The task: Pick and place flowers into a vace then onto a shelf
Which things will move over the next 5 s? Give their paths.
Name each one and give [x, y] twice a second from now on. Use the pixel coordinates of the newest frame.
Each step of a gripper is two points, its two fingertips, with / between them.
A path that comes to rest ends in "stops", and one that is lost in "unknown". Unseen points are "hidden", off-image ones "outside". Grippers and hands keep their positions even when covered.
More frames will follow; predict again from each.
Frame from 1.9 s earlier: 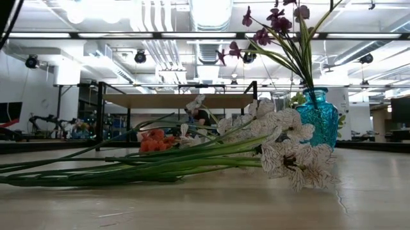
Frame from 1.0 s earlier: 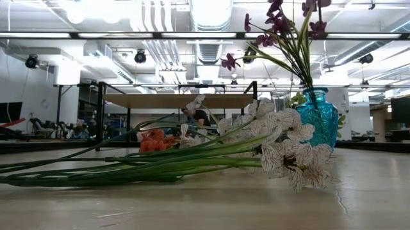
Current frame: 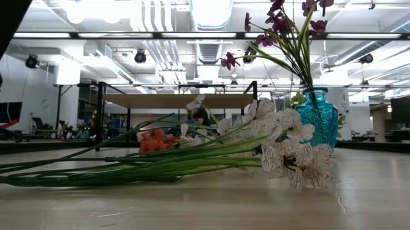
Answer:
dark red tulip: hidden hidden [334, 15] [326, 26] [322, 36] [328, 38] [334, 40] [336, 42] [336, 44] [335, 48] [333, 50]
robot's right gripper: outside outside outside [318, 10]/[318, 10] [312, 35]/[312, 35] [309, 49]/[309, 49] [309, 45]/[308, 50] [311, 24]/[309, 35] outside outside outside

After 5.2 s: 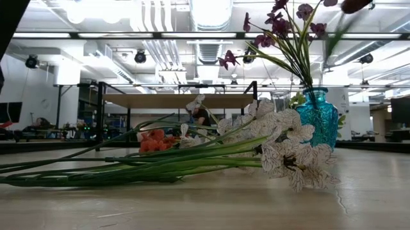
dark red tulip: [332, 51] [332, 53] [330, 54] [326, 54] [322, 54] [323, 54] stops
white flower bunch with long green stems: [192, 157] [192, 157] [192, 157] [192, 157] [192, 157] [192, 157] [192, 157] [192, 157] [192, 157] [192, 157] [190, 112]
robot's left gripper: outside outside outside [154, 35]/[155, 31] [160, 71]/[158, 70] [135, 71]/[128, 65] [85, 57]/[69, 50] [71, 74]/[49, 70] [29, 148]/outside [32, 184]/outside [48, 158]/[47, 158]

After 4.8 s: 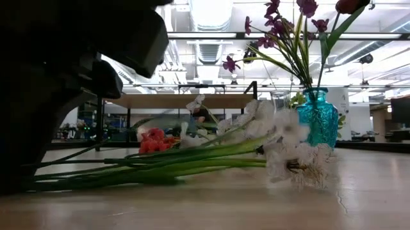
white flower bunch with long green stems: [191, 157] [189, 43] hidden hidden [231, 16] [259, 16] [261, 13] [270, 15] [273, 16] [271, 18] [271, 21]
robot's left gripper: [37, 186]/[32, 188] [97, 56]/[97, 56] outside outside outside [261, 1]/[261, 1] outside outside outside [277, 0]/[277, 0] [275, 18]/[275, 18]

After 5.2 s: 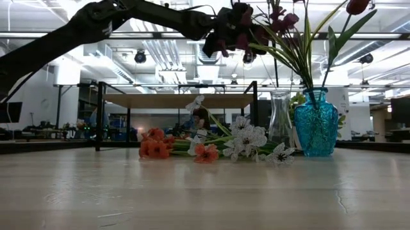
white flower bunch with long green stems: [272, 22] [271, 30] [274, 45] [279, 52] [285, 57] [289, 61] [288, 61] [285, 62] [280, 63] stops
robot's left gripper: [275, 16]/[275, 16] [273, 27]/[273, 27] [276, 44]/[276, 44] [279, 56]/[279, 56] [284, 59]/[277, 55] [277, 34]/[269, 28] [262, 17]/[256, 10] outside outside outside outside

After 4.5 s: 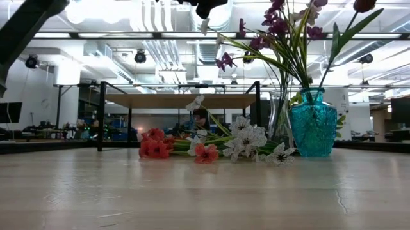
robot's right gripper: outside outside [377, 1]/[348, 23] [342, 65]/[335, 72] [339, 93]/[339, 98] [326, 91]/[331, 98] [315, 99]/[324, 101] [305, 99]/[317, 102] [300, 98]/[315, 102] [301, 99]/[313, 102] [303, 100]/[311, 102]

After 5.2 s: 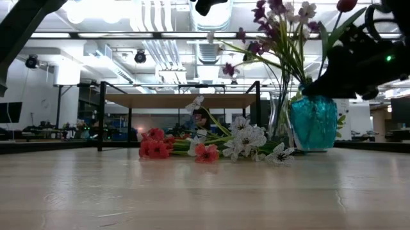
blue glass vase: [313, 116] [339, 97] [381, 85] [405, 86] [407, 96] [407, 104] hidden hidden hidden hidden hidden
purple flower bunch: [284, 50] [301, 28] [363, 13] hidden hidden [388, 8] hidden hidden hidden hidden [279, 2]
dark red tulip: [326, 51] [342, 33] [383, 26] hidden hidden hidden hidden hidden hidden hidden hidden
white flower bunch with long green stems: [281, 63] [287, 63] [295, 62] [301, 62] stops
robot's right gripper: [303, 93]/[309, 95] [319, 73]/[321, 78] [387, 36]/[371, 49] outside outside outside outside outside outside outside outside

